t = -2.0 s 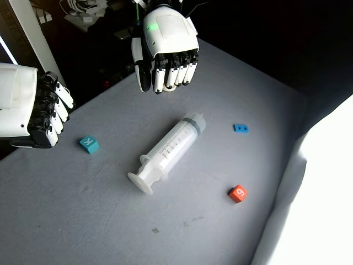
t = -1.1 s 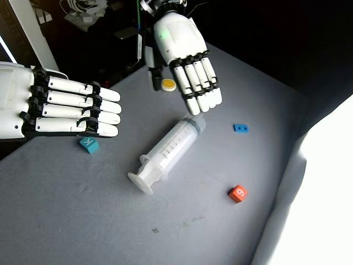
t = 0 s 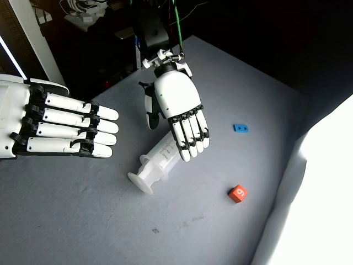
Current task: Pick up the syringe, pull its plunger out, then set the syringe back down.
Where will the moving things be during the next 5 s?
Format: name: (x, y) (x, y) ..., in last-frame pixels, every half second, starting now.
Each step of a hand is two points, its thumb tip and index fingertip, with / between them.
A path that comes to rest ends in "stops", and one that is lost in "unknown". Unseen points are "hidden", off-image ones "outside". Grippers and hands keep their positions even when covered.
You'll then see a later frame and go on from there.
large clear plastic syringe: (169, 152) (169, 152) (168, 151) (167, 150) (161, 144) (157, 136) (162, 125) (164, 123) (164, 123) (163, 124) (159, 125)
left robot hand: (68, 93)/(119, 115) (68, 93)/(118, 114) (67, 93)/(117, 114) (66, 93)/(116, 114) (68, 95)/(121, 110) (73, 99)/(131, 110) (98, 115)/(159, 124) (126, 133)/(183, 143) (132, 143)/(182, 149) (131, 147)/(171, 154) (127, 148)/(162, 158)
right robot hand: (152, 129)/(186, 161) (159, 137)/(191, 168) (159, 139)/(187, 164) (157, 141)/(183, 157) (153, 134)/(177, 152) (150, 125)/(175, 145) (155, 113)/(182, 136) (157, 110)/(184, 136) (157, 111)/(185, 136) (156, 111)/(184, 136) (154, 111)/(181, 136)

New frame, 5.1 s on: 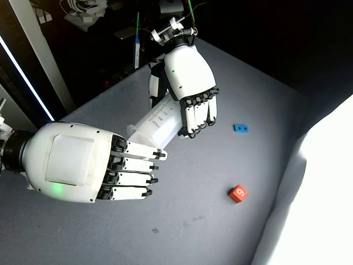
large clear plastic syringe: (158, 125) (144, 131) (135, 137) (128, 141) (127, 143) (128, 144) (143, 142) (158, 140) (165, 139) (161, 138) (154, 142)
left robot hand: (126, 148)/(161, 158) (105, 149)/(136, 168) (86, 158)/(115, 180) (72, 165)/(100, 189) (67, 168)/(95, 192) (61, 168)/(91, 196) (55, 156)/(94, 198) (48, 144)/(96, 200) (45, 136)/(99, 196) (47, 134)/(104, 185) (49, 132)/(104, 186)
right robot hand: (153, 110)/(180, 136) (146, 110)/(172, 139) (144, 110)/(169, 139) (143, 110)/(168, 139) (146, 110)/(171, 138) (150, 109)/(175, 136) (160, 107)/(186, 131) (170, 106)/(196, 126) (174, 106)/(200, 124) (169, 110)/(193, 125) (161, 117)/(184, 131)

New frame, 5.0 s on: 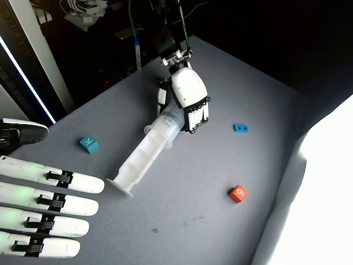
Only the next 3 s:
left robot hand: (49, 132)/(104, 186) (49, 135)/(104, 186) (47, 134)/(104, 184) (46, 133)/(104, 184) (48, 132)/(102, 185) (49, 135)/(76, 181) (49, 150)/(32, 172)
right robot hand: (161, 117)/(184, 131) (161, 121)/(188, 137) (155, 124)/(195, 142) (150, 125)/(201, 144) (150, 118)/(199, 140) (148, 101)/(180, 115) (143, 83)/(156, 83)

